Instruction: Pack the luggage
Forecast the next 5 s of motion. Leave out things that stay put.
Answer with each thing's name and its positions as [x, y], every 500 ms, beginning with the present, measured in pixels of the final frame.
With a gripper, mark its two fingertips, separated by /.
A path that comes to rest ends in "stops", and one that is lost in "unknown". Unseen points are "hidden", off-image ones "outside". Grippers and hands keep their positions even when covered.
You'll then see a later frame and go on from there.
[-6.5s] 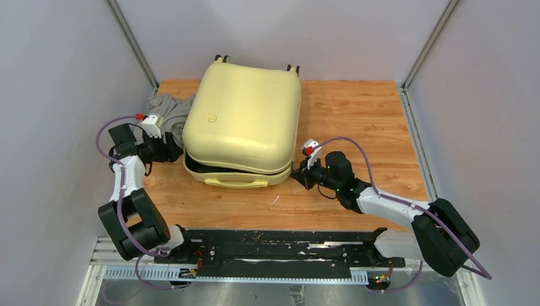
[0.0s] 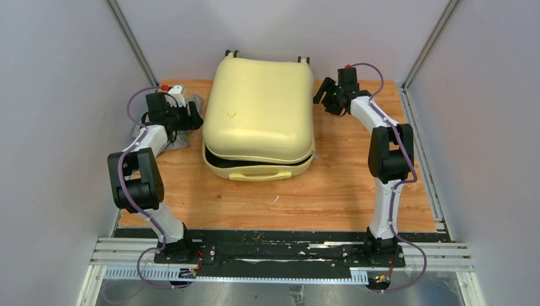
grey cloth: [171, 125] [169, 124] [167, 123] [165, 122] [163, 121] [161, 120] [162, 120] [165, 120] stops
robot's left gripper: [190, 121]/[203, 121] [196, 109]/[209, 109] [201, 108]/[214, 109] [206, 90]/[218, 88] [245, 81]/[239, 78] [235, 85]/[227, 78] [221, 89]/[215, 81] [214, 99]/[208, 90] [214, 101]/[208, 92] [210, 105]/[204, 96] [209, 107]/[205, 100]
robot's right gripper: [310, 101]/[324, 109] [306, 100]/[317, 108] [307, 101]/[317, 109] [308, 105]/[318, 114] [305, 110]/[315, 119] [305, 110]/[315, 119] [305, 112]/[315, 120] [311, 126]/[325, 132] [303, 175]/[317, 171] [300, 167]/[311, 157] [301, 167]/[309, 159]

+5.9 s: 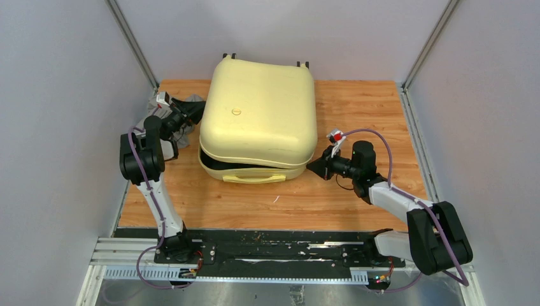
yellow hard-shell suitcase: [258, 120] [258, 121] [258, 122] [259, 123] [260, 123] [260, 122] [259, 122] [259, 123] [259, 124] [257, 128] [255, 131]
robot's right gripper: [307, 165]/[307, 165] [308, 169]/[308, 169] [305, 170]/[317, 162] [304, 168]/[311, 162] [306, 167]/[308, 164] [310, 162]/[312, 160] [311, 161]/[311, 161] [311, 163]/[311, 163] [310, 169]/[310, 169] [299, 181]/[299, 181] [288, 187]/[288, 187]

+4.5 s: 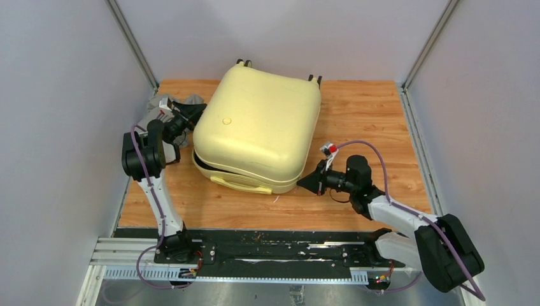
robot's right gripper: [297, 182]/[297, 182] [286, 188]/[286, 188] [285, 193]/[288, 191] [319, 159]/[327, 161] [306, 122]/[316, 124] [315, 179]/[326, 178] [304, 178]/[310, 173] [303, 175]/[304, 173] [304, 175]/[304, 175] [304, 181]/[304, 181] [289, 192]/[289, 192]

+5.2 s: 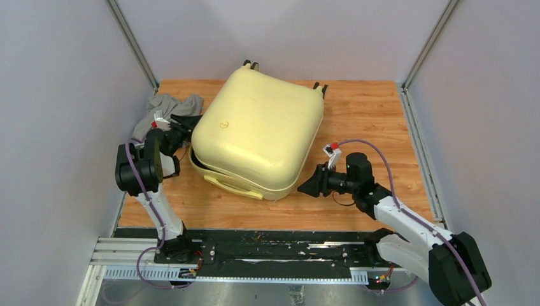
robot's left gripper: [206, 122]/[205, 115] [203, 122]/[203, 116] [200, 125]/[200, 120] [199, 127]/[199, 123] [203, 124]/[201, 120] [207, 117]/[205, 112] [193, 116]/[193, 114] [219, 101]/[214, 96] [245, 62]/[237, 75] outside/[253, 11] [185, 66]/[210, 78]
robot's right gripper: [298, 188]/[303, 186] [318, 164]/[327, 168] [304, 129]/[313, 133] [309, 165]/[320, 167] [308, 185]/[318, 186] [307, 185]/[317, 184] [307, 178]/[318, 174] [302, 176]/[312, 169] [305, 179]/[316, 171] stops

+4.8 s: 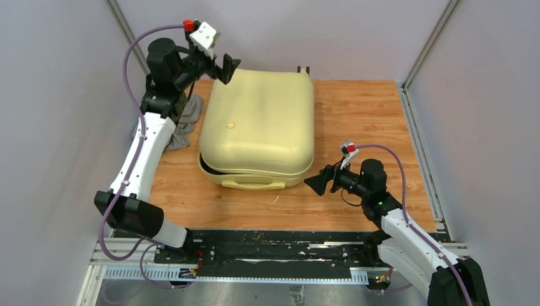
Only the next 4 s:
robot's left gripper: [215, 39]/[239, 58] [157, 115]/[181, 118] [176, 155]/[195, 158] [182, 158]/[198, 159] [186, 156]/[201, 159] [190, 160]/[204, 161] [203, 161]/[208, 160] [202, 156]/[203, 155] [201, 154]/[202, 154]
robot's right gripper: [305, 180]/[319, 171] [309, 179]/[324, 172] [307, 182]/[321, 176] [307, 180]/[319, 173] [307, 180]/[319, 174] [307, 181]/[320, 175] [307, 182]/[320, 176] [304, 175]/[315, 167] [301, 175]/[305, 171]

